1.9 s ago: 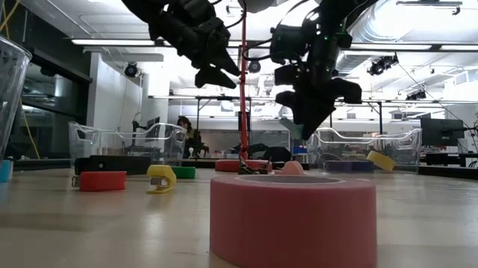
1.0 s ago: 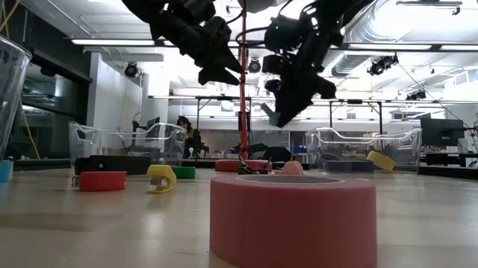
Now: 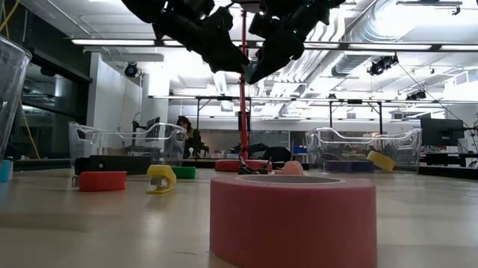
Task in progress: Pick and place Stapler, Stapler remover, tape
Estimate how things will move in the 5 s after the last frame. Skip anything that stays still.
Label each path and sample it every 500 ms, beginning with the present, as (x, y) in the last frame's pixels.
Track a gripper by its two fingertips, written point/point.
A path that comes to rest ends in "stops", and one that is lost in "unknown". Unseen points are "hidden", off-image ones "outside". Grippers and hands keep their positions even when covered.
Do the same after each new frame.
teal staple remover: (249, 71) (250, 71) (245, 74) (233, 81) (198, 78) (158, 75) (96, 62) (22, 32) hidden hidden hidden
robot's left gripper: (248, 70)/(249, 63) (248, 69)/(248, 66) (247, 71)/(247, 69) (234, 77)/(235, 75) (198, 73)/(199, 70) (162, 72)/(164, 68) (110, 64)/(114, 59) outside outside outside outside
robot's right gripper: (251, 82)/(250, 83) (251, 82)/(250, 83) (255, 82)/(253, 85) (277, 64)/(277, 68) (283, 68)/(284, 71) (282, 67)/(283, 70) (281, 64)/(281, 69) stops

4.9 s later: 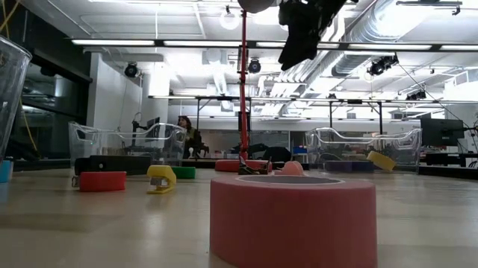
black stapler: (113, 165) (113, 165) (113, 165) (113, 165) (113, 165) (113, 165) (113, 165) (116, 159) (120, 151) (124, 143) (145, 110)
robot's left gripper: outside outside outside outside (85, 70)/(111, 64) (120, 110)/(147, 112) (119, 140)/(144, 148) (106, 170)/(131, 176) (102, 179)/(121, 182) (114, 164)/(128, 164) (145, 108)/(159, 107)
robot's right gripper: (280, 63)/(283, 70) (283, 64)/(285, 71) (283, 64)/(284, 70) (284, 65)/(285, 71) (286, 66)/(288, 73) (289, 68)/(289, 73) stops

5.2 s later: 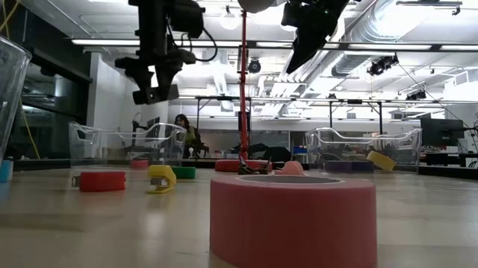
black stapler: (155, 95) (136, 109) (132, 127) (129, 135) (125, 139) (124, 139) (123, 155) (123, 162) stops
robot's left gripper: (150, 102)/(163, 101) (128, 113)/(141, 115) (123, 131)/(136, 135) (121, 137)/(133, 142) (117, 140)/(129, 146) (117, 140)/(129, 146) (115, 140)/(131, 147) (118, 129)/(135, 136) (118, 102)/(136, 106) (77, 99)/(99, 105) outside/(27, 121)

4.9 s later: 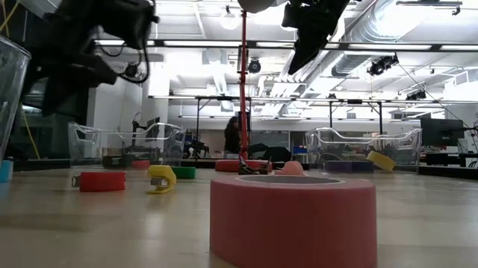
blue tape roll: (2, 171) (2, 171) (2, 171) (36, 161) (119, 107) (196, 10) (218, 11) (235, 11) (238, 10) stops
robot's left gripper: (8, 108)/(41, 117) outside outside outside (149, 100)/(152, 98) (195, 21)/(196, 19) (225, 20)/(227, 18) (235, 19)/(236, 17) stops
robot's right gripper: (292, 69)/(290, 74) (290, 68)/(288, 73) (290, 68)/(288, 73) (290, 68)/(288, 73) (281, 45)/(276, 57) (259, 2)/(252, 17) outside outside/(238, 1) outside/(239, 10) outside/(239, 7) outside/(237, 1)

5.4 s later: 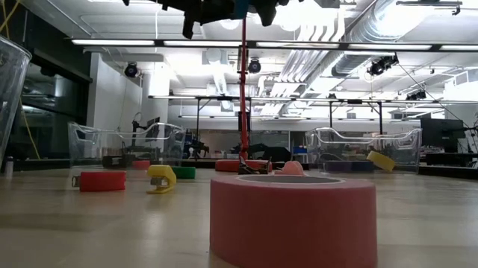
blue tape roll: (240, 4) (243, 7) (267, 48) (327, 97) (333, 127) (334, 151) (331, 159) stops
robot's left gripper: (237, 14)/(238, 11) (235, 19)/(240, 9) (227, 37)/(237, 24) (224, 46)/(235, 33) (222, 51)/(233, 38) (222, 52)/(233, 38) (221, 58)/(231, 44) (204, 78)/(214, 62) (140, 114)/(153, 107) (140, 146)/(164, 140) (145, 157)/(171, 152)
robot's right gripper: outside outside (266, 41)/(266, 43) (323, 96)/(324, 97) (330, 130)/(331, 130) (332, 145)/(334, 145) (329, 136)/(334, 138) (323, 108)/(327, 112) (322, 80)/(326, 86) (319, 70)/(325, 76) (324, 65)/(331, 70)

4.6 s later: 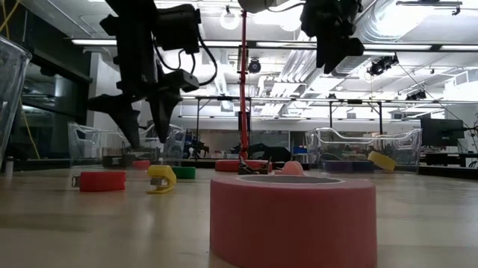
green tape roll: (181, 173) (181, 173) (181, 173) (177, 173) (175, 173) (174, 173) (174, 173) (174, 173) (174, 173) (175, 165) (167, 138)
robot's left gripper: (140, 150)/(164, 144) (145, 157)/(172, 151) (144, 159)/(175, 151) (150, 177)/(182, 169) (151, 179)/(183, 170) (165, 167)/(177, 167) (175, 171)/(173, 177) (183, 176)/(181, 182) (183, 179)/(182, 181) (181, 175)/(183, 175) (168, 145)/(172, 143)
robot's right gripper: (320, 69)/(326, 75) (324, 64)/(330, 69) (323, 62)/(328, 65) (324, 61)/(327, 65) (326, 60)/(328, 65) (328, 59)/(329, 64) (329, 58)/(330, 64) (328, 58)/(330, 64) (328, 58)/(329, 64) (330, 59)/(330, 64) (331, 63)/(328, 68)

